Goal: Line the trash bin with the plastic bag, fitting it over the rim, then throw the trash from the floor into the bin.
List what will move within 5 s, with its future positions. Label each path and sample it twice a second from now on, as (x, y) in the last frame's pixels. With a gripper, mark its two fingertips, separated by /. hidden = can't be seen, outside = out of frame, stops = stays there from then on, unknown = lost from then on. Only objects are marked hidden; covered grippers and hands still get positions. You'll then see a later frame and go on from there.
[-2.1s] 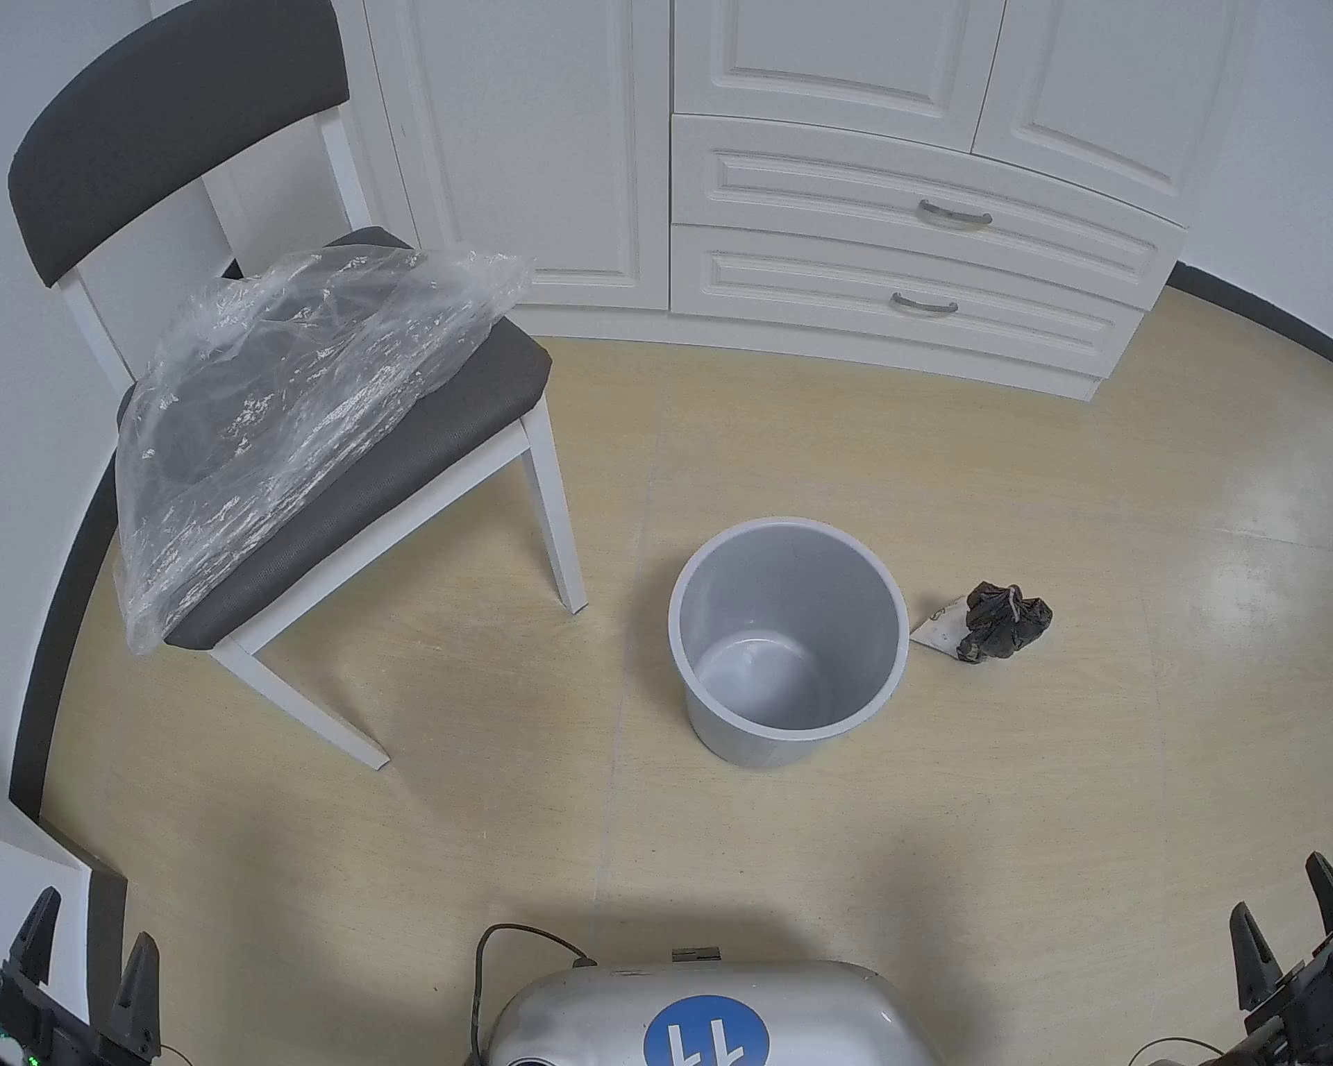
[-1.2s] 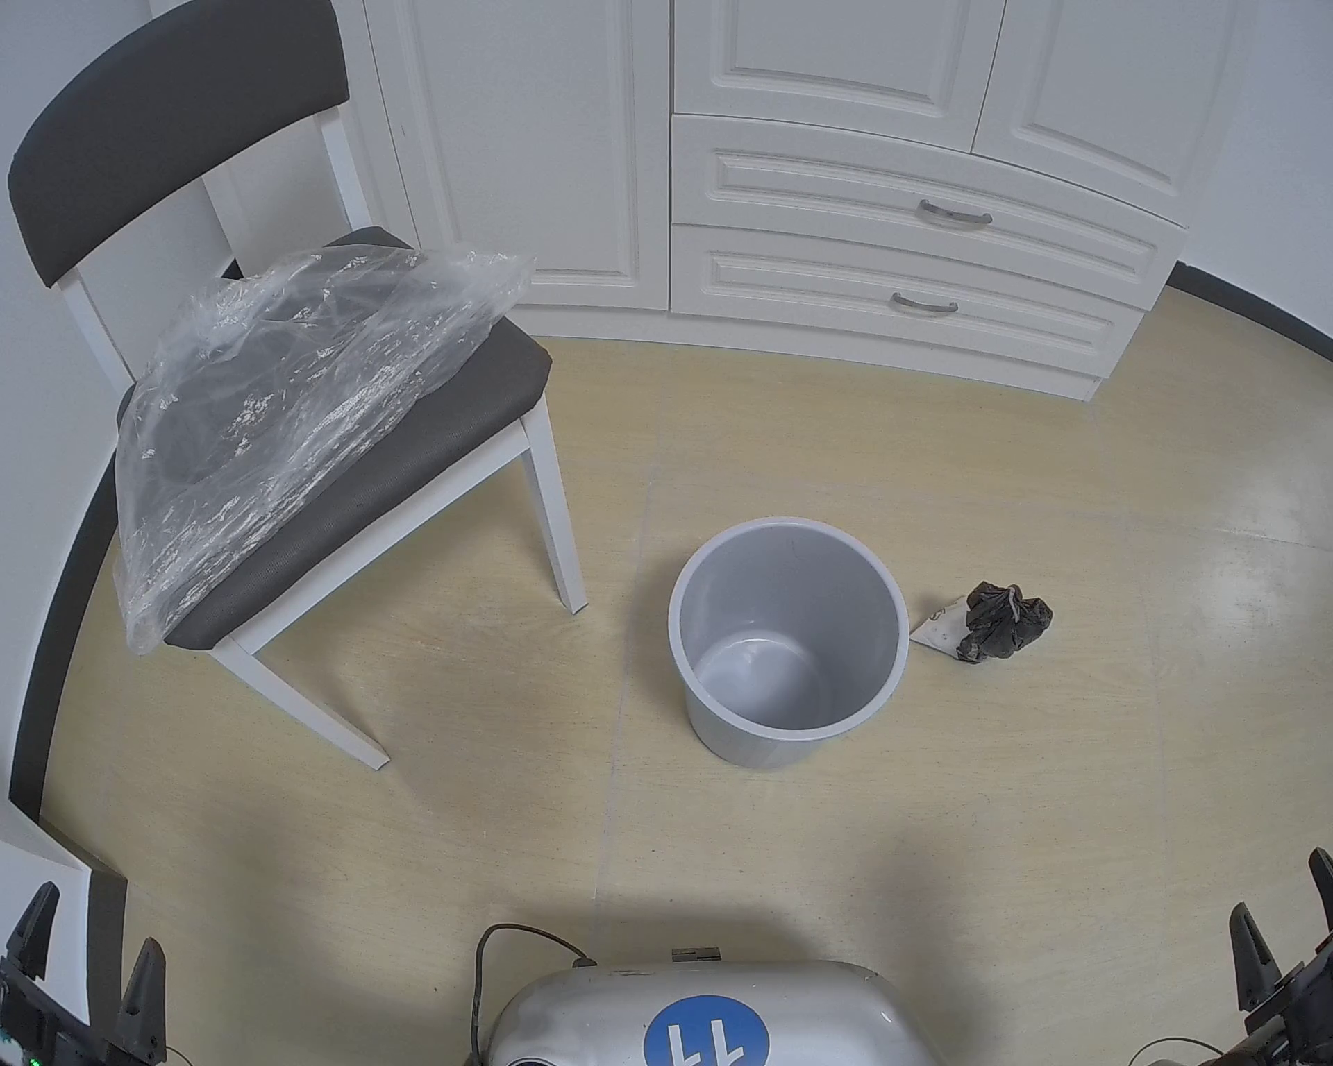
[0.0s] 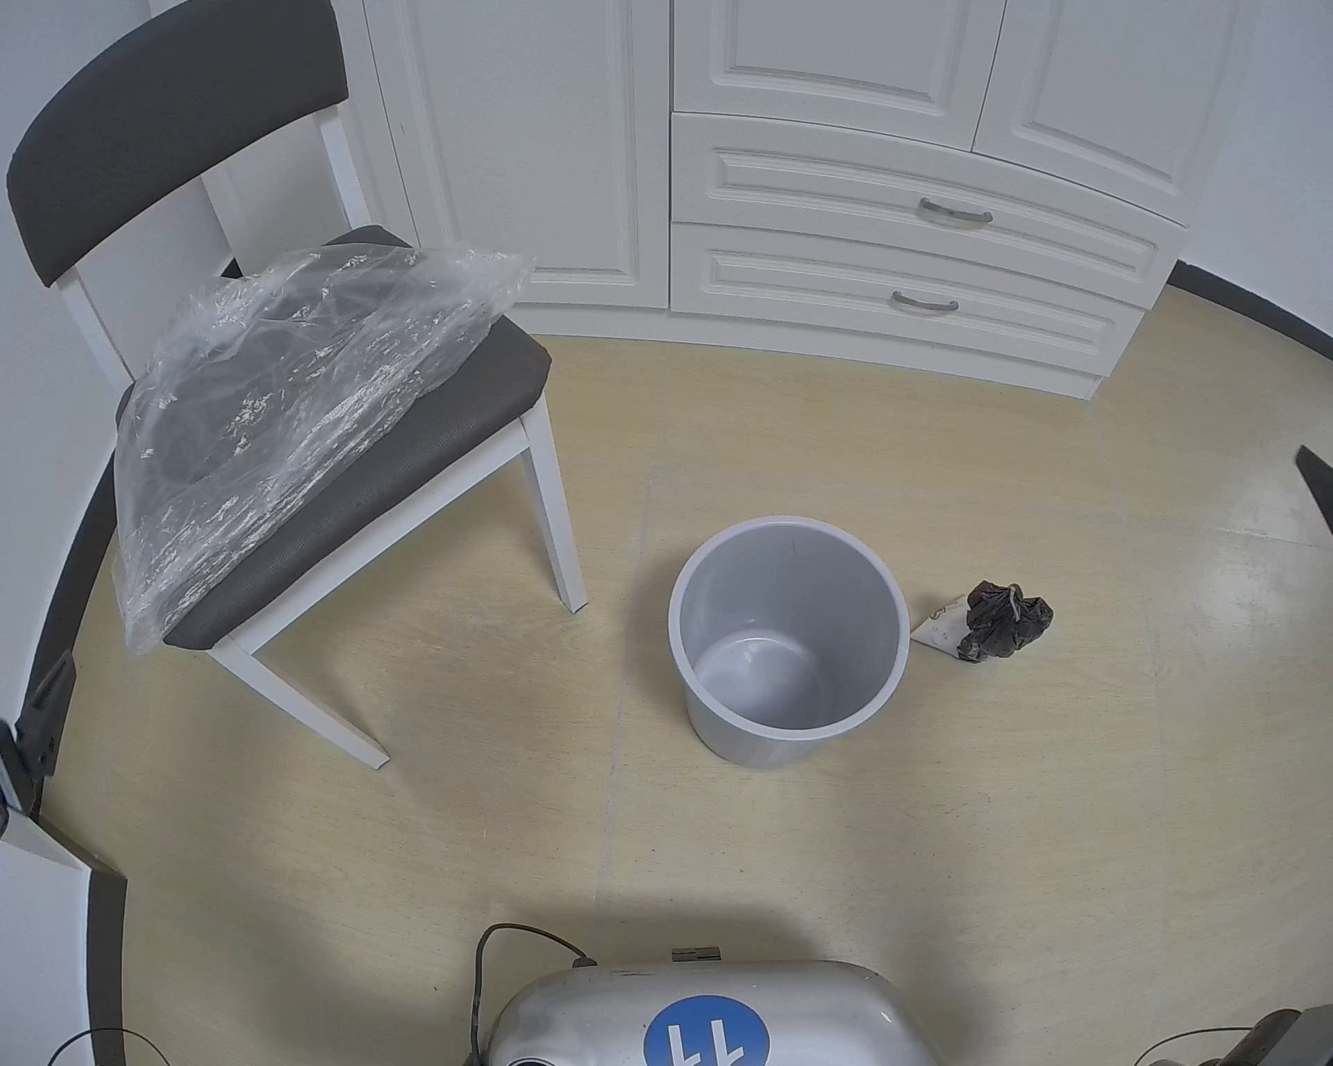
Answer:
clear plastic bag: (287, 408) (287, 408) (287, 407) (287, 405) (286, 399) (290, 381) (292, 375) (295, 373) (303, 361) (313, 350) (320, 354)
robot's left gripper: outside/(66, 659) (28, 547)/(128, 594) (65, 551)/(162, 593) (78, 579)/(173, 623) (51, 555)/(143, 590) (4, 484)/(93, 501) (19, 521)/(108, 522) (38, 533)/(126, 529) (51, 501)/(139, 496) (64, 491)/(152, 486) (103, 484)/(108, 484)
robot's right gripper: (1301, 454)/outside (1156, 457)/(1236, 510) (1151, 456)/(1232, 509) (1154, 447)/(1234, 501) (1155, 446)/(1235, 501) (1155, 445)/(1236, 499) (1155, 445)/(1235, 500) (1164, 431)/(1242, 490) (1175, 417)/(1251, 479) stops

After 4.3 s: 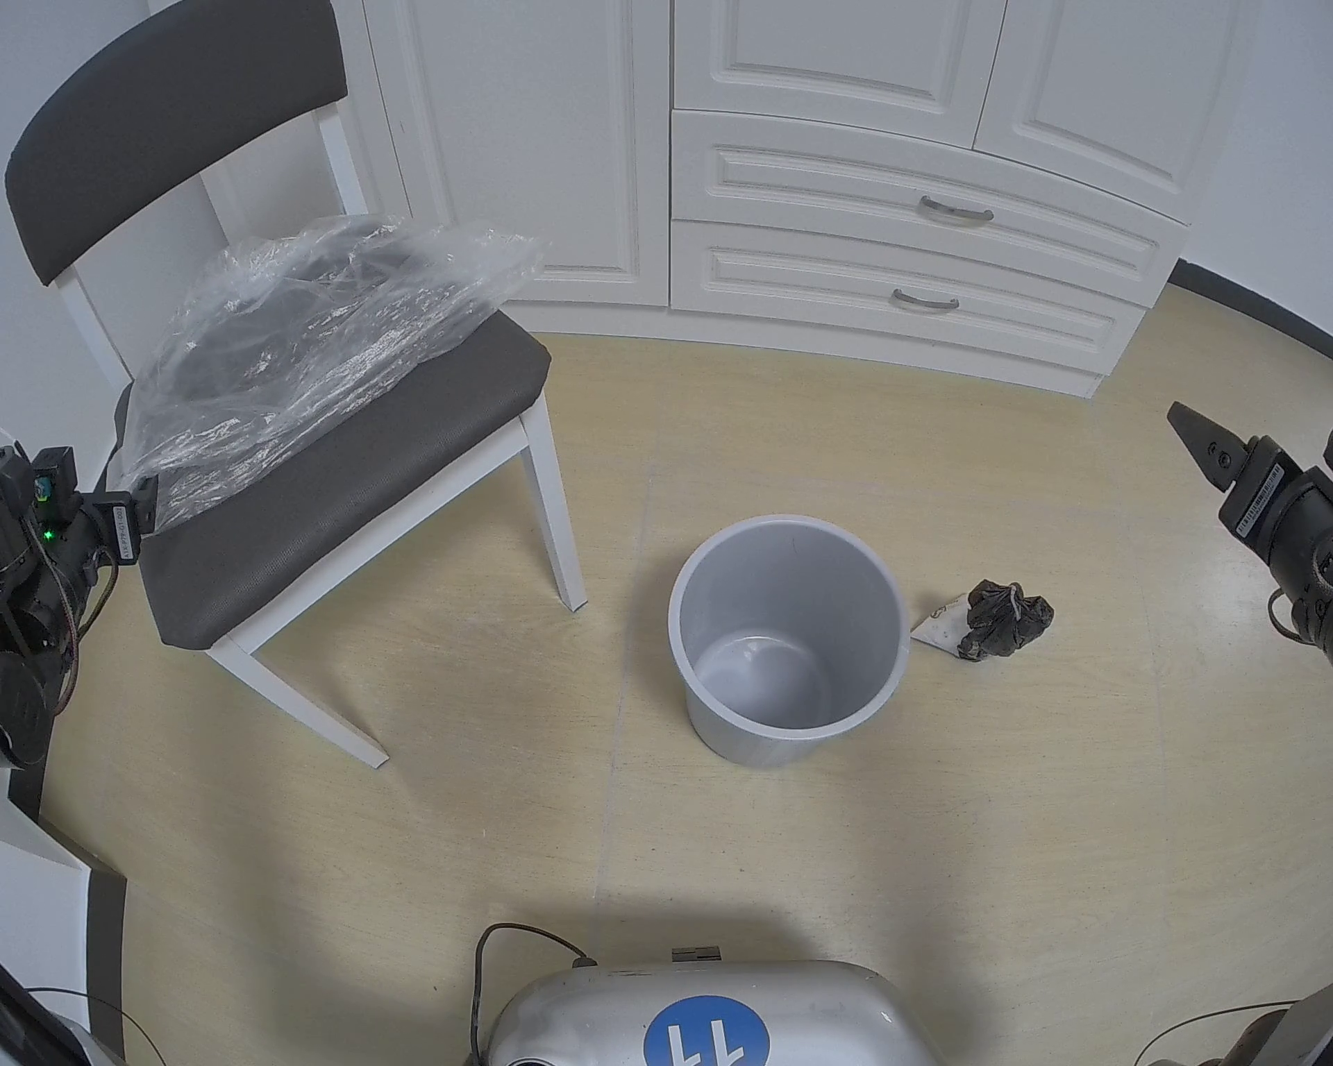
clear plastic bag: (310, 348) (318, 353) (325, 357) (349, 366) (400, 381) (466, 419) (541, 490) (601, 571) (594, 614) (532, 626) (454, 615)
robot's left gripper: (59, 484)/(147, 478) (92, 494)/(126, 492) (116, 478)/(121, 478) (208, 407)/(215, 407) (244, 379)/(251, 379) (310, 398)/(318, 400) (384, 464)/(394, 469) (409, 490)/(419, 496) (375, 471)/(385, 479) (279, 418)/(285, 425) (158, 371)/(156, 379)
robot's right gripper: (1179, 411)/(1254, 474) (1181, 409)/(1256, 473) (1172, 396)/(1253, 452) (1106, 413)/(1202, 444) (977, 506)/(1092, 501) (913, 571)/(1035, 550) (900, 570)/(1020, 560) (899, 604)/(1017, 608) (915, 638)/(1031, 629) (911, 661)/(1018, 649) (878, 685)/(973, 671)

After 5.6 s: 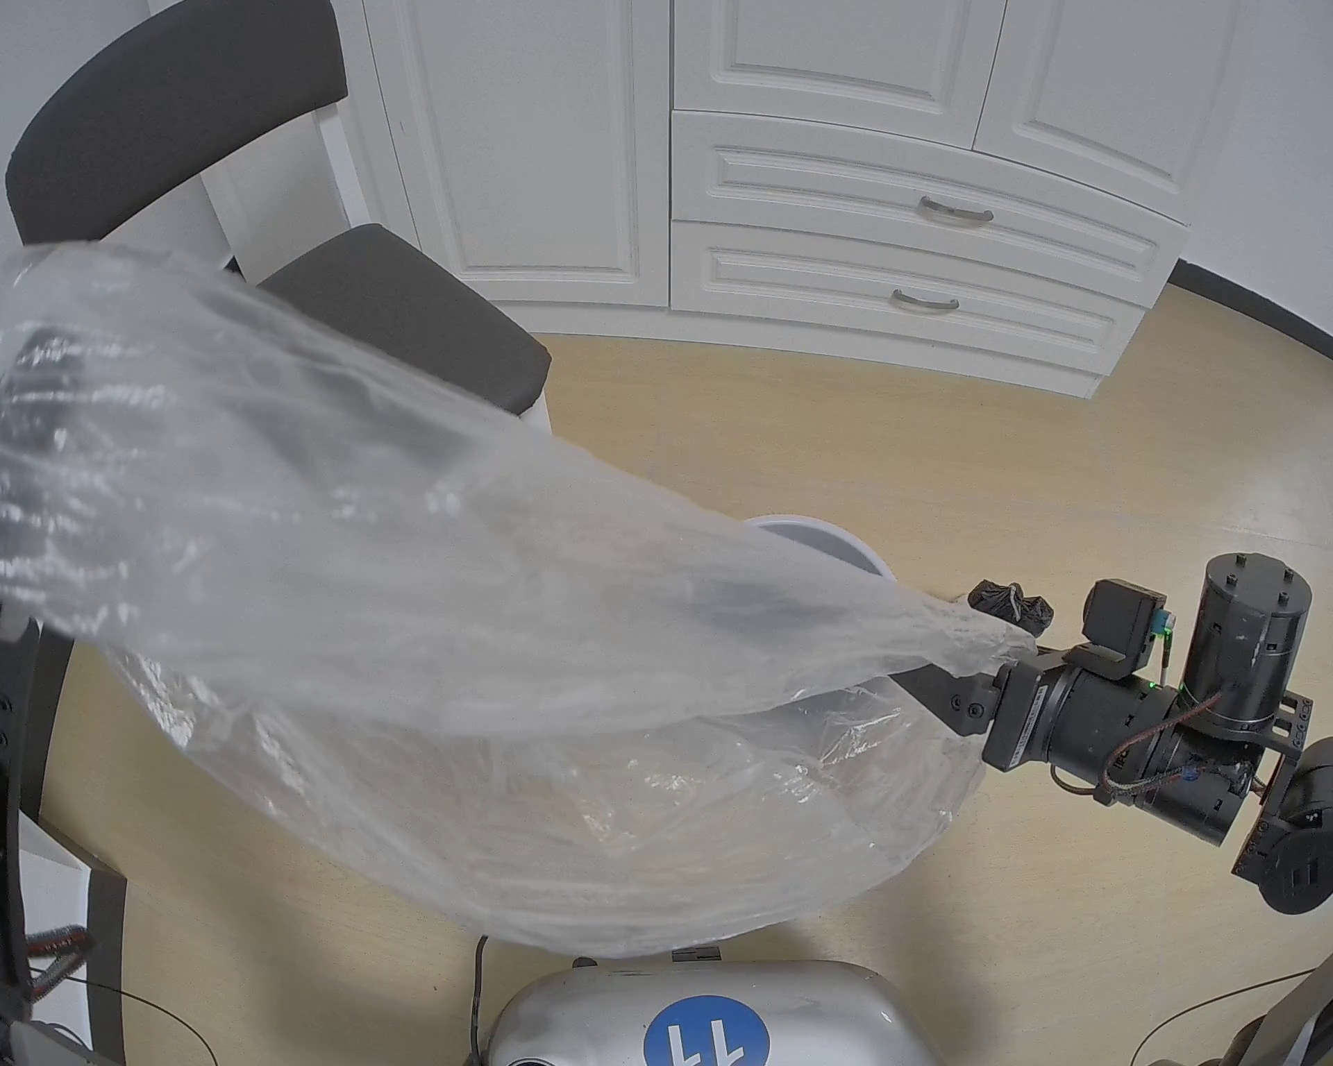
clear plastic bag: (427, 606) (433, 612) (444, 620) (471, 629) (650, 695) (738, 668) (802, 712) (792, 697) (766, 662) (742, 643) (736, 653)
robot's left gripper: (71, 355)/(64, 363) (71, 366)/(64, 374) (73, 371)/(67, 379) (131, 420)/(128, 431) (329, 616)/(337, 629) (426, 687)/(435, 696) (467, 699)/(476, 705) (395, 646)/(404, 651) (341, 603)/(349, 607) (311, 584)/(319, 588) (299, 588)/(307, 592)
robot's right gripper: (888, 654)/(977, 641) (897, 648)/(985, 635) (906, 650)/(986, 635) (955, 619)/(959, 618) (1013, 527)/(1018, 527) (1051, 460)/(1056, 461) (1107, 509)/(1113, 507) (1183, 539)/(1188, 536) (1188, 554)/(1194, 550) (1185, 575)/(1191, 571) (1187, 588)/(1192, 584)

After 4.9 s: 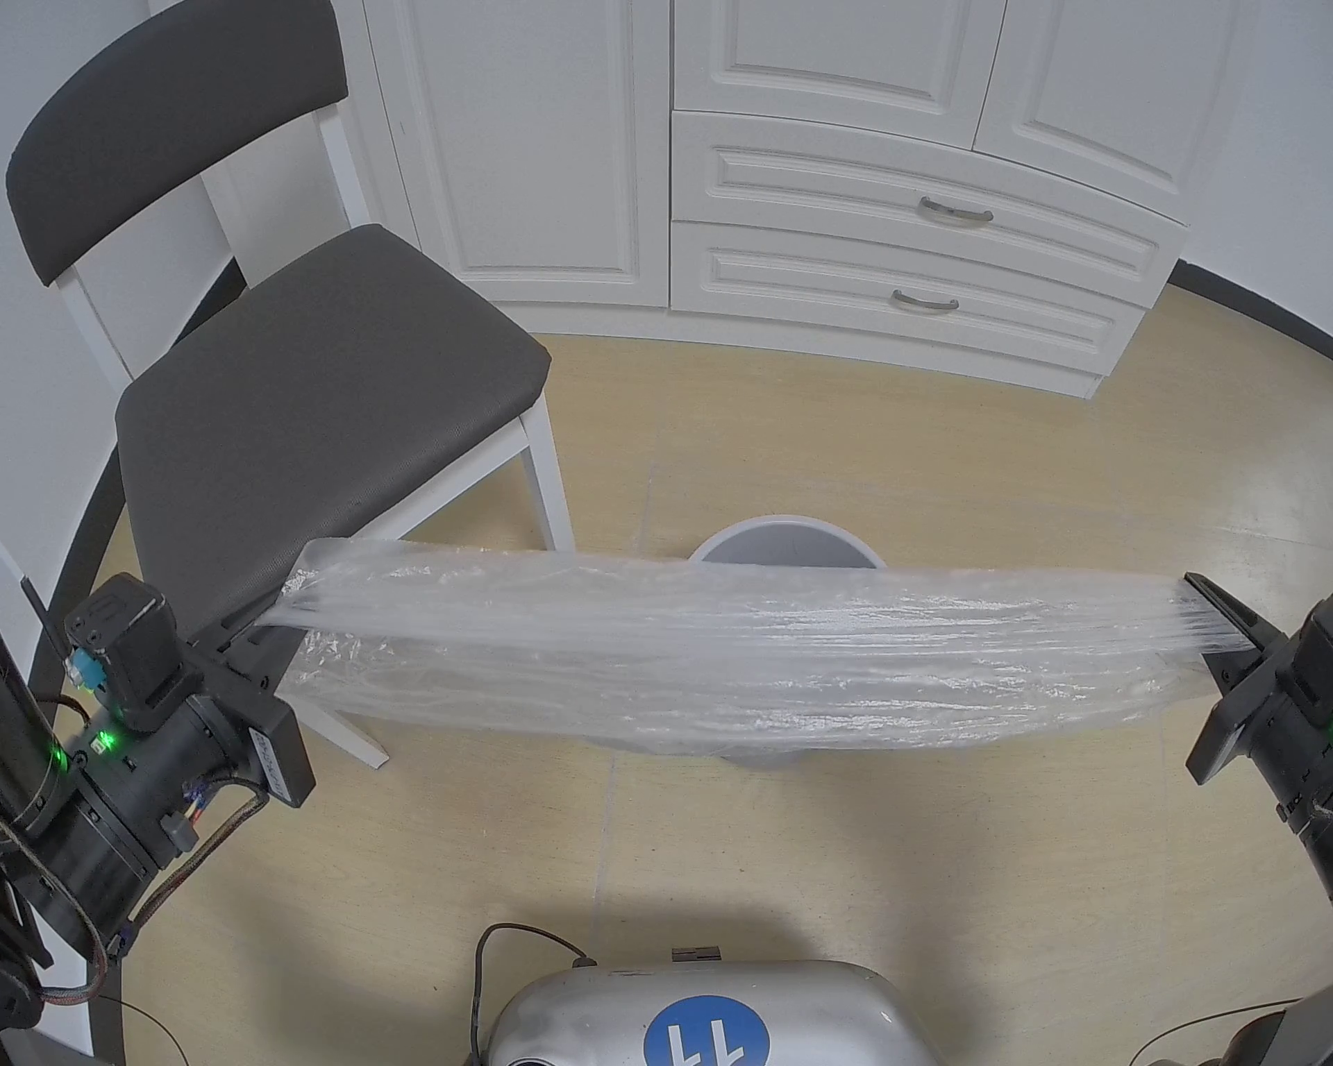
clear plastic bag: (737, 652) (729, 660) (741, 667) (754, 675) (781, 663) (809, 652) (839, 629) (844, 598) (831, 611) (817, 620) (800, 620)
robot's left gripper: (302, 588)/(310, 592) (291, 595)/(299, 599) (288, 611)/(296, 615) (332, 622)/(340, 627) (391, 599)/(401, 604) (530, 599)/(540, 604) (676, 492)/(687, 495) (758, 463)/(768, 464) (741, 468)/(749, 468) (744, 504)/(751, 502) (688, 539)/(694, 537)
robot's right gripper: (1186, 585)/(1192, 581) (1189, 592)/(1194, 588) (1191, 603)/(1197, 599) (1173, 598)/(1179, 594) (1123, 632)/(1128, 626) (1056, 641)/(1062, 635) (958, 518)/(964, 514) (920, 476)/(927, 476) (903, 509)/(909, 510) (911, 515)/(916, 517) (881, 530)/(885, 532)

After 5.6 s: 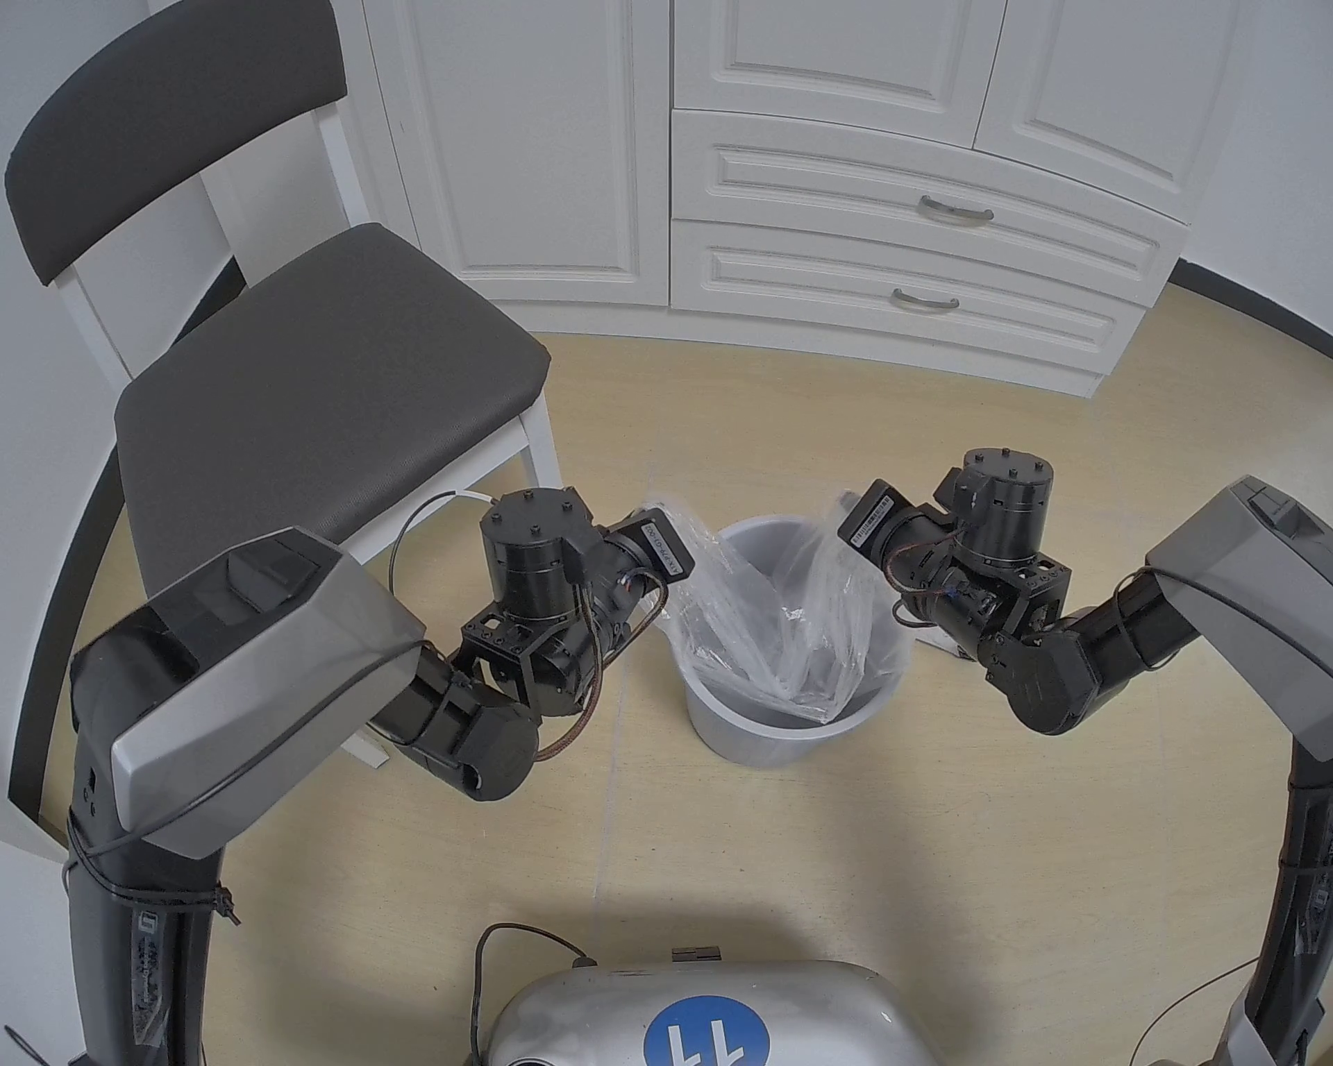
clear plastic bag: (779, 620) (777, 631) (782, 641) (789, 654) (800, 651) (796, 673) (789, 696) (794, 682) stops
robot's left gripper: (649, 511)/(654, 509) (683, 521)/(688, 519) (702, 542)/(707, 541) (657, 579)/(663, 579) (607, 582)/(613, 583) (564, 656)/(569, 659) (573, 689)/(579, 692) (600, 645)/(606, 647) (604, 617)/(610, 618) stops
robot's right gripper: (847, 501)/(851, 504) (830, 549)/(833, 551) (831, 546)/(834, 548) (928, 587)/(932, 587) (1019, 632)/(1023, 630) (1027, 676)/(1030, 673) (1006, 728)/(1009, 724) (988, 712)/(992, 709) (1006, 652)/(1010, 650) (1006, 671)/(1010, 669) (952, 717)/(1027, 658)

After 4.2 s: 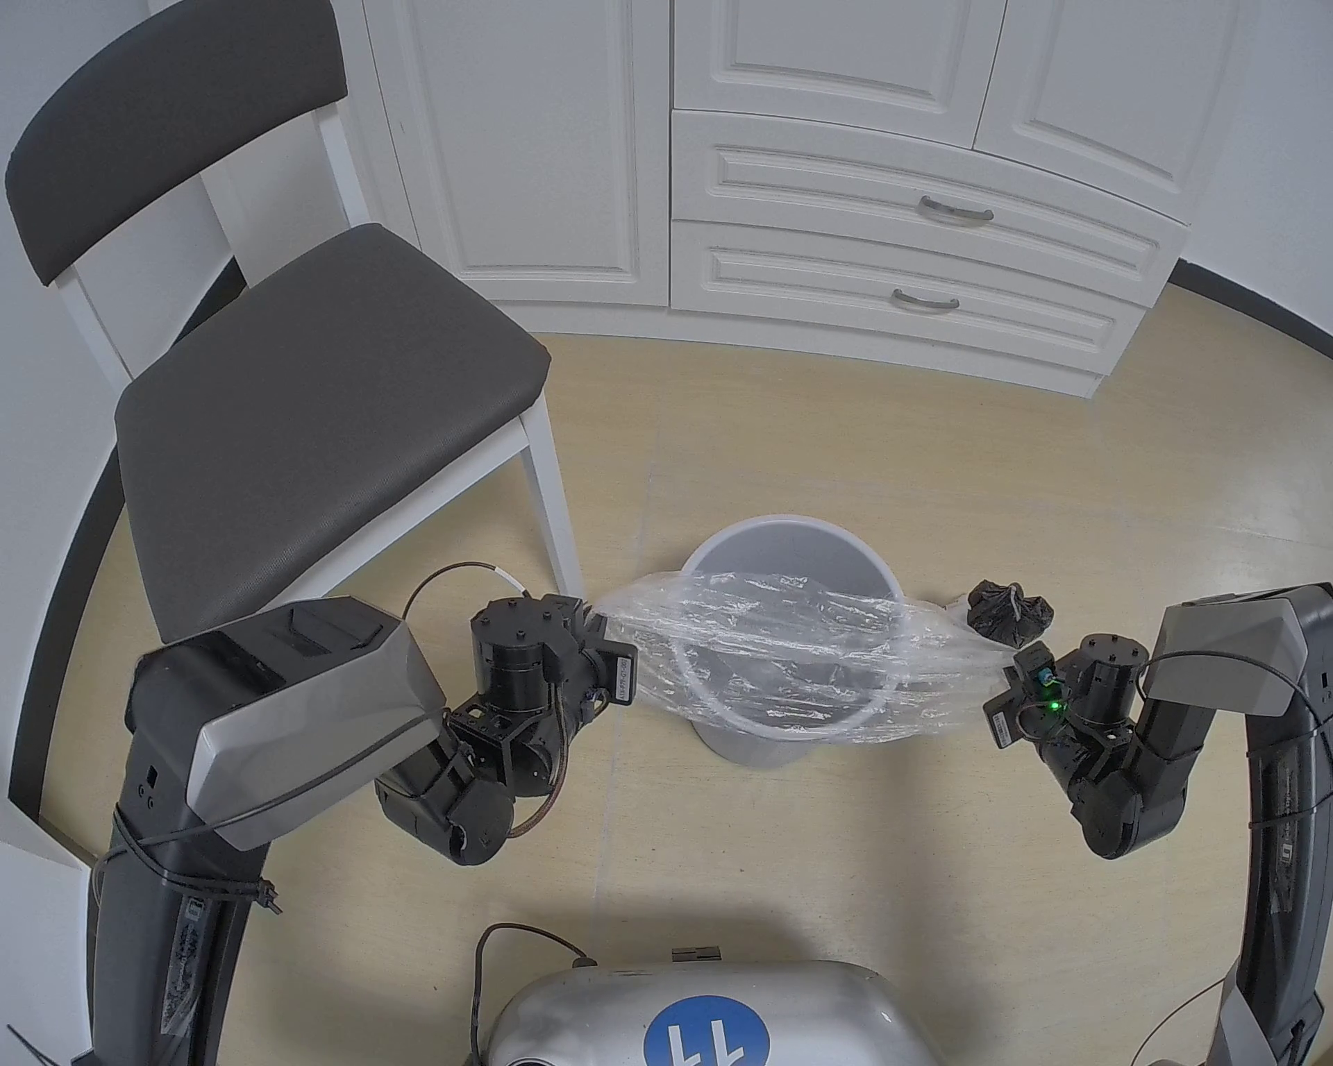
clear plastic bag: (794, 658) (793, 666) (792, 675) (805, 685) (810, 687) (805, 683) (800, 681) (796, 684) (794, 681) (781, 662) (778, 658)
robot's left gripper: (592, 615)/(597, 615) (592, 620)/(598, 621) (594, 619)/(600, 620) (594, 619)/(600, 620) (586, 624)/(591, 625) (568, 620)/(574, 621) (563, 617)/(568, 618) (581, 622)/(587, 624) (598, 599)/(604, 600) (604, 551)/(610, 551) (608, 551)/(614, 551)
robot's right gripper: (1009, 660)/(1013, 658) (993, 686)/(1012, 673) (946, 718)/(1019, 652) (969, 729)/(1013, 657) (1005, 741)/(1038, 681) (1013, 746)/(1042, 686) (1026, 745)/(1053, 684) (1017, 726)/(1051, 665) (933, 690)/(1006, 632) (820, 751)/(909, 674) (771, 750)/(869, 683)

